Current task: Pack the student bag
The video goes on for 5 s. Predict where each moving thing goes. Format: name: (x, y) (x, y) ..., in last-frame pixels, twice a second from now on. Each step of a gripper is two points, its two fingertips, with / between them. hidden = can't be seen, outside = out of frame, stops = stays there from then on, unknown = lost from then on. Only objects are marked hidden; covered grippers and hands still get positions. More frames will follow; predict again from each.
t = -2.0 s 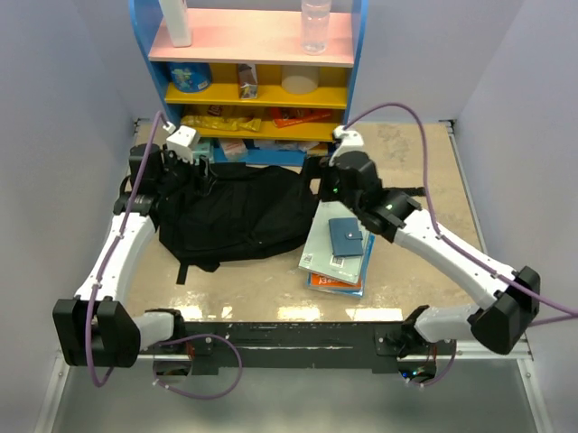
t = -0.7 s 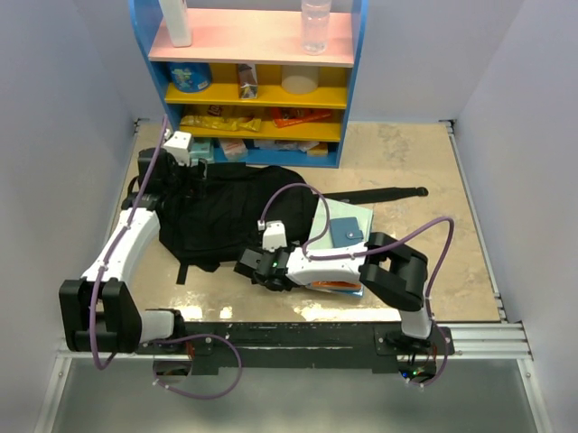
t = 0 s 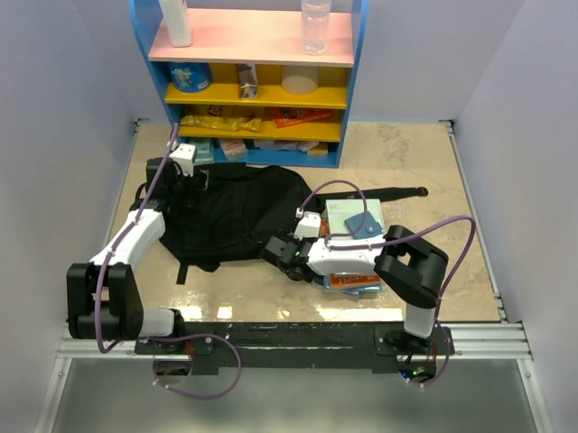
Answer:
black backpack: (237, 215) (237, 214) (237, 213) (238, 213) (234, 219) (230, 226) (230, 236) (233, 233) (234, 231) (234, 229) (236, 227)
blue wallet: (364, 230) (379, 228) (397, 227) (400, 228) (400, 228) (400, 228) (401, 229) (401, 229) hidden hidden hidden
pale green book: (356, 237) (371, 236) (389, 235) stops
orange book: (350, 253) (364, 252) (380, 252) stops
blue book: (352, 261) (363, 260) (376, 260) stops
robot's left gripper: (173, 188)/(203, 193) (173, 187)/(201, 193) (170, 192)/(198, 197) (174, 191)/(200, 197) (176, 191)/(202, 198) (180, 192)/(204, 199) (194, 192)/(215, 199) (208, 188)/(229, 200) (213, 181)/(231, 195) stops
robot's right gripper: (290, 252)/(318, 257) (307, 245)/(334, 253) (323, 245)/(348, 255) (298, 226)/(327, 233) (312, 222)/(318, 224) (296, 259)/(297, 259) (271, 251)/(296, 246) (266, 200)/(287, 194) (281, 191)/(303, 184) (281, 196)/(281, 196) (279, 181)/(289, 178)

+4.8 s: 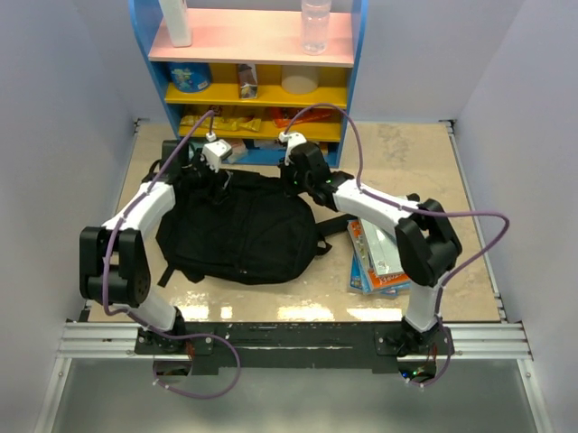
robot's left gripper: (213, 178)/(230, 193) (208, 199)/(219, 218) (208, 222)/(217, 242) (211, 225)/(218, 249) (214, 231)/(218, 258) (216, 238)/(219, 266) stops
robot's right gripper: (282, 184)/(282, 184) (283, 181)/(302, 177) (254, 245)/(268, 240) (243, 257)/(254, 254) (245, 254)/(247, 254) (246, 255)/(251, 253) (244, 255)/(252, 253) (243, 257)/(244, 257) (239, 246)/(239, 246) (237, 258)/(249, 256) (236, 259)/(240, 259)

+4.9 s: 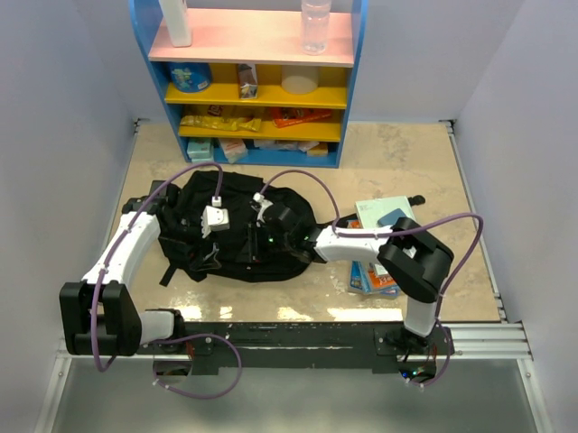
robot's left gripper: (218, 237)/(221, 265) (219, 236)/(222, 264) (221, 239)/(222, 268) (233, 250)/(233, 262) (234, 262)/(234, 262) (228, 260)/(228, 260) (222, 240)/(221, 250) (266, 242)/(263, 261) (279, 248)/(279, 262) (282, 254)/(282, 254) (280, 268)/(279, 269)
robot's right gripper: (236, 260)/(240, 259) (236, 257)/(238, 257) (244, 256)/(244, 256) (252, 252)/(252, 252) (269, 249)/(269, 249) (296, 234)/(296, 234) (300, 229)/(300, 229) (292, 232)/(292, 232) (290, 233)/(290, 233) (294, 230)/(294, 230) (302, 222)/(302, 222)

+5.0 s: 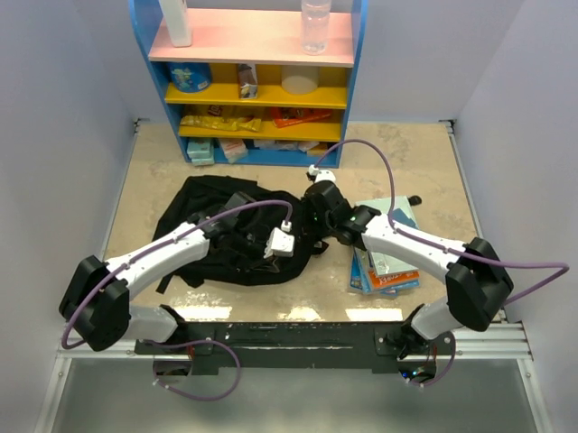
black backpack: (231, 232) (226, 241) (221, 248) (225, 249) (232, 248) (234, 249) (235, 250) stops
robot's left gripper: (279, 270)/(279, 271) (271, 287)/(270, 288) (267, 290)/(266, 291) (289, 234)/(288, 264) (296, 234)/(309, 256) (304, 246)/(304, 246) (302, 256)/(302, 256) (309, 280)/(309, 280) (313, 282)/(313, 282) (314, 276)/(313, 283) (290, 221)/(292, 239)
robot's right gripper: (302, 222)/(302, 222) (303, 215)/(303, 215) (288, 206)/(288, 206) (305, 205)/(305, 205) (309, 206)/(309, 206) (313, 208)/(313, 208) (308, 208)/(308, 208) (293, 201)/(293, 201) (280, 197)/(280, 197) (270, 192)/(275, 191) (282, 163)/(304, 164)

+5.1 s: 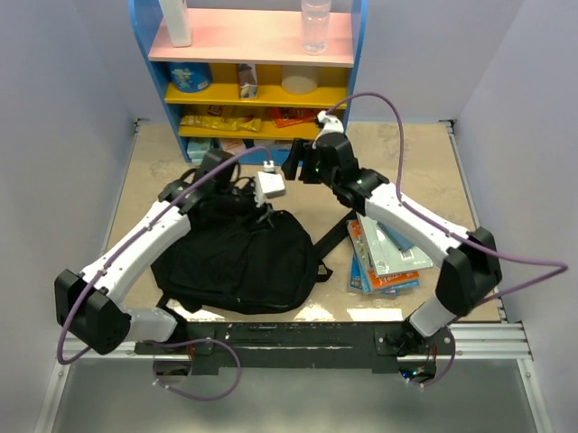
black backpack: (234, 255) (234, 255) (234, 255) (234, 255) (234, 254) (234, 251) (235, 243) (239, 239) (242, 234) stops
robot's left gripper: (269, 211)/(273, 227) (244, 229)/(248, 239) (245, 227)/(249, 237) (245, 226)/(249, 235) (247, 227)/(250, 237) (254, 216)/(258, 245) (249, 222)/(256, 252) (256, 219)/(270, 247) (251, 223)/(256, 261) (251, 220)/(270, 251) (256, 223)/(269, 239)
robot's right gripper: (282, 167)/(304, 168) (276, 256)/(299, 254) (290, 267)/(314, 266) (292, 273)/(308, 273) (287, 251)/(287, 251) (265, 231)/(265, 231) (258, 212)/(258, 212) (262, 207)/(262, 207) (264, 196)/(264, 196) stops

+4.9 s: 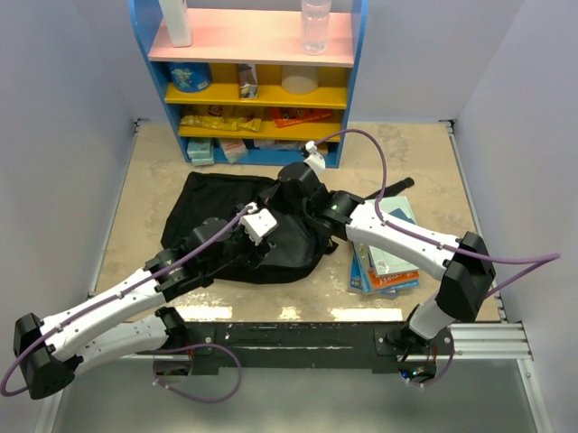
black backpack: (243, 229) (241, 231) (238, 237) (233, 245) (234, 244) (237, 249) (234, 255) (237, 252) (246, 238) (234, 242) (234, 242)
robot's left gripper: (255, 221)/(272, 243) (247, 226)/(247, 226) (229, 219)/(229, 220) (236, 230)/(236, 230) (244, 220)/(244, 221) (238, 248)/(238, 248) (236, 254)/(236, 255) (239, 248)/(239, 249) (239, 239)/(239, 239) (232, 244)/(232, 244) (235, 247)/(235, 247)
robot's right gripper: (263, 193)/(263, 193) (268, 192)/(279, 197) (280, 202)/(287, 203) (280, 245)/(280, 245) (287, 278)/(293, 276) (277, 221)/(301, 210) (275, 231)/(292, 219) (297, 221)/(297, 221) (315, 232)/(330, 232) (322, 212)/(345, 215) (396, 191)/(422, 213)

